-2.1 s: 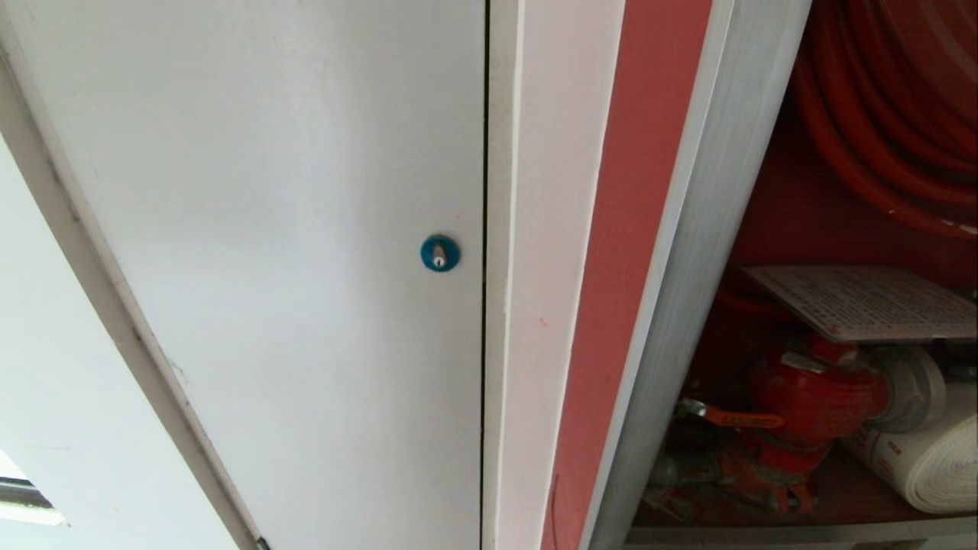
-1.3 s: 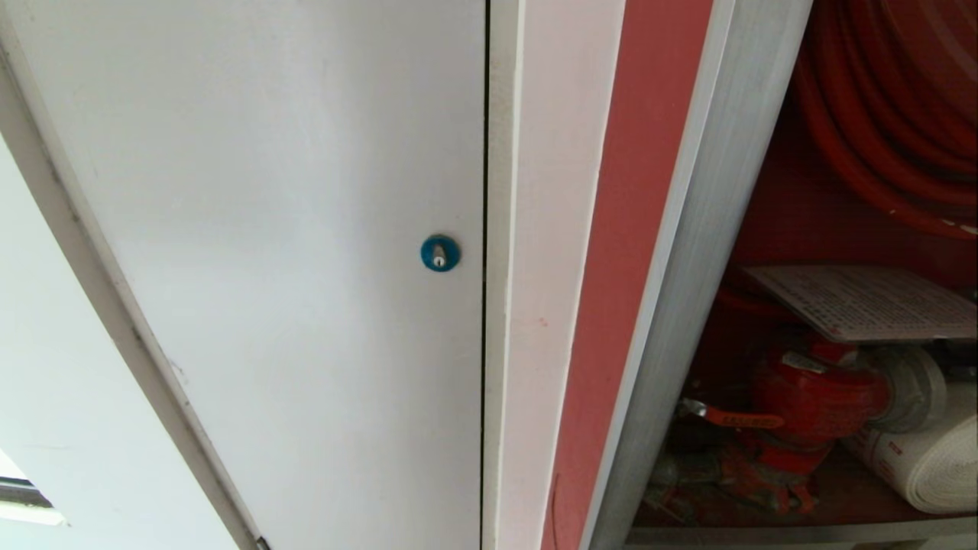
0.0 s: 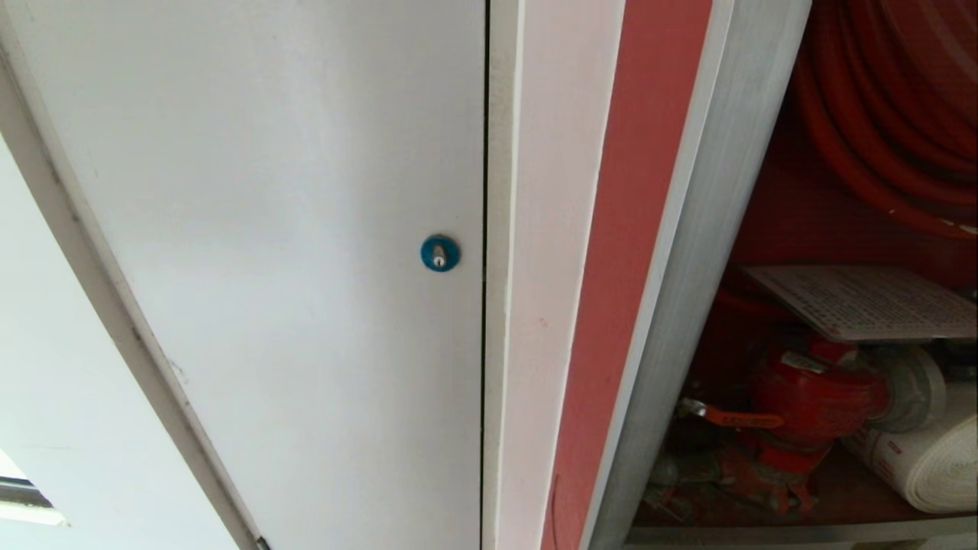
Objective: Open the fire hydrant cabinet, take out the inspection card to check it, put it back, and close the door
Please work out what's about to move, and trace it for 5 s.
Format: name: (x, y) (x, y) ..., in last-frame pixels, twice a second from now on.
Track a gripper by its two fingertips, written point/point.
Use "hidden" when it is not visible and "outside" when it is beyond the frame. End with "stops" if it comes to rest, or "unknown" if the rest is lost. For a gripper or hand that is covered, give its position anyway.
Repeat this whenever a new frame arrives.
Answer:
black robot gripper: outside outside outside outside outside outside outside outside outside (966, 397)/(976, 277) (935, 377)/(956, 273)

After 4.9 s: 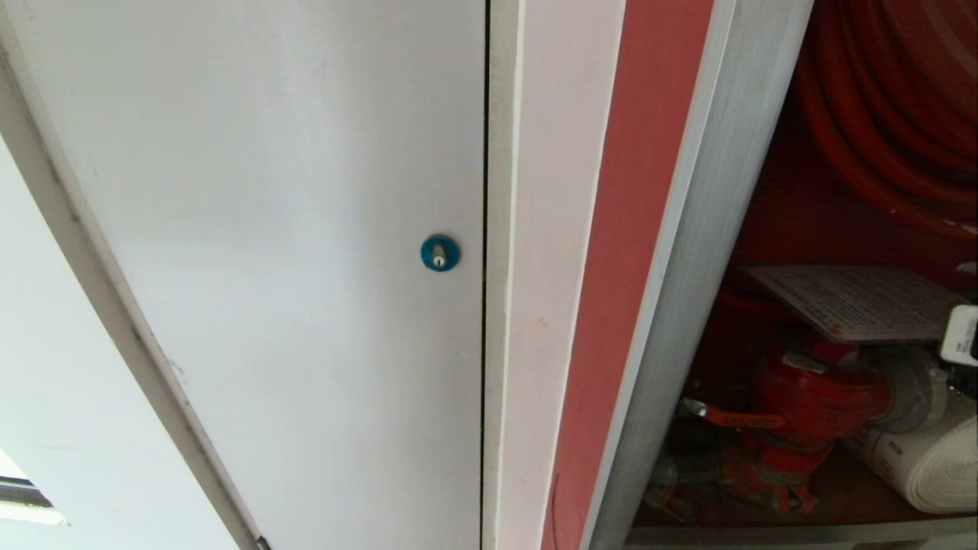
laminated inspection card: (871, 301) (872, 299) (886, 263) (903, 275) (921, 288) (946, 284) (966, 226) (974, 247) (972, 345) (971, 308) (938, 262)
black robot gripper: (937, 376)/(958, 269) (927, 381)/(941, 297) (923, 364)/(934, 325) outside outside outside outside outside outside outside outside

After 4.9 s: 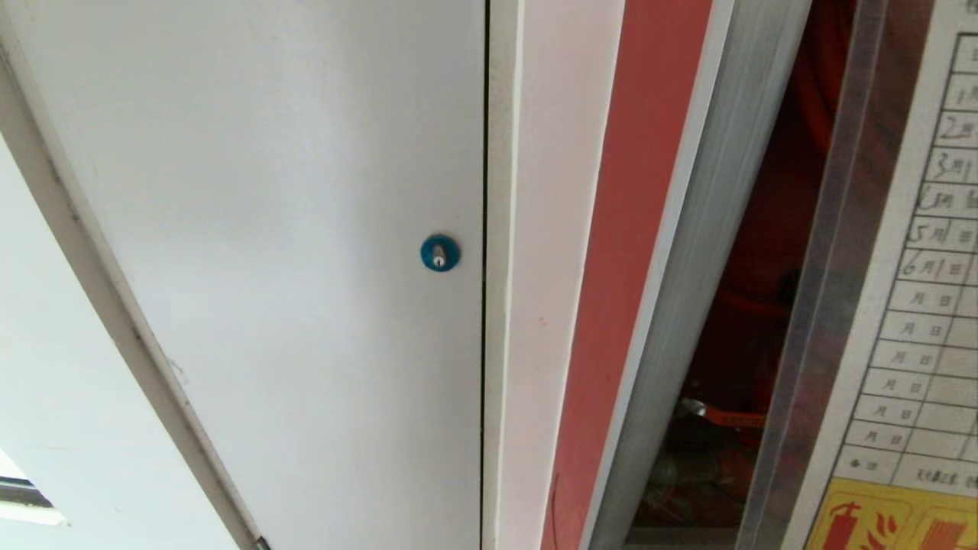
laminated inspection card: (955, 263) (826, 256) (739, 258) (713, 272) (700, 280) (737, 301) (742, 343) (754, 367) (828, 336) (928, 318) (959, 297)
black robot gripper: outside outside (759, 497)/(774, 490) (738, 516)/(754, 508) (733, 533)/(748, 524) outside outside outside outside outside outside

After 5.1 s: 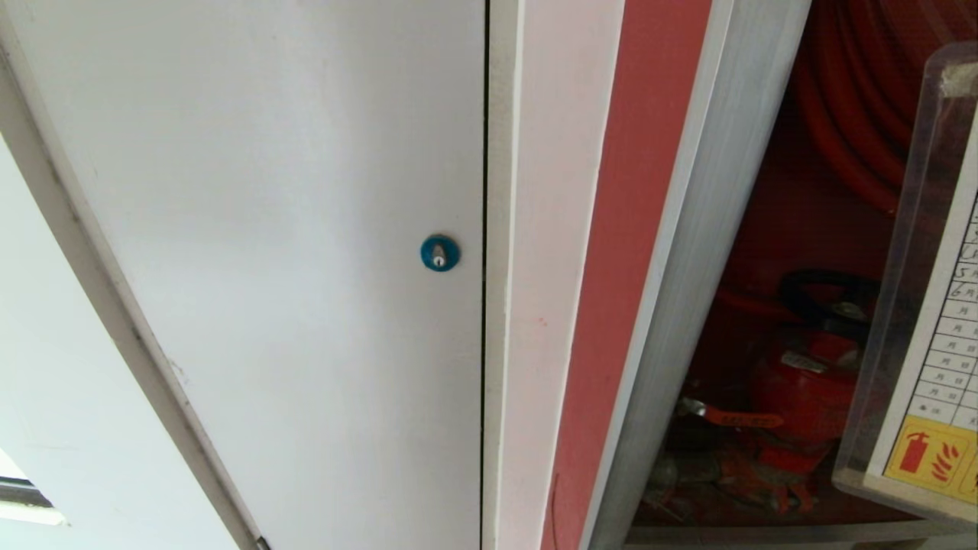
laminated inspection card: (963, 290) (968, 284) (953, 265) (931, 259) (912, 264) (903, 254) (888, 241) (882, 246) (875, 251) (870, 258) (873, 265)
black robot gripper: outside outside outside outside outside outside (960, 263)/(960, 247) (951, 266)/(951, 251) (942, 273)/(942, 258) (939, 288)/(939, 272) (951, 299)/(951, 284)

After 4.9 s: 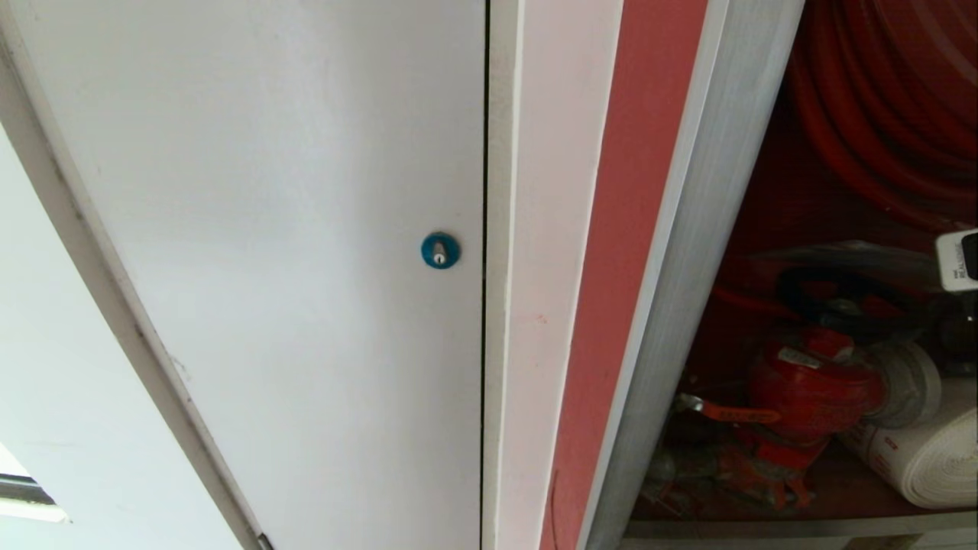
laminated inspection card: (871, 261) (879, 274) (887, 288) (895, 306) (895, 319) (885, 322) (867, 316) (858, 313) stops
black robot gripper: (947, 295)/(947, 280) (960, 311)/(960, 296) (969, 326)/(969, 311) (973, 334)/(973, 319) (975, 345)/(975, 330) (965, 349)/(965, 334) (947, 338)/(947, 322) (930, 333)/(933, 315) (925, 352)/(936, 300) (937, 366)/(945, 292) (969, 377)/(963, 290)

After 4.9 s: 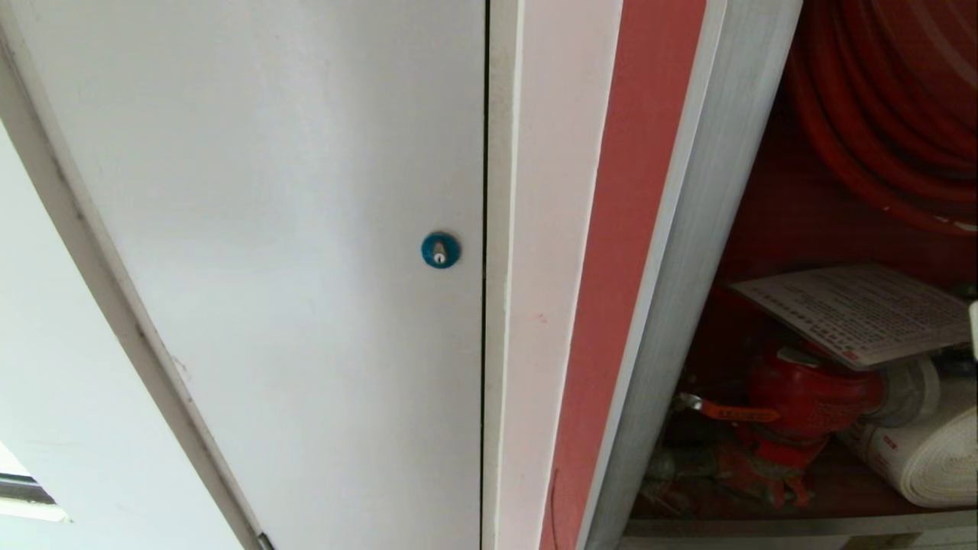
black robot gripper: (969, 377)/(963, 290) outside outside outside outside outside outside (967, 400)/(976, 306) (960, 399)/(975, 302) (943, 389)/(963, 292) (919, 368)/(941, 278)

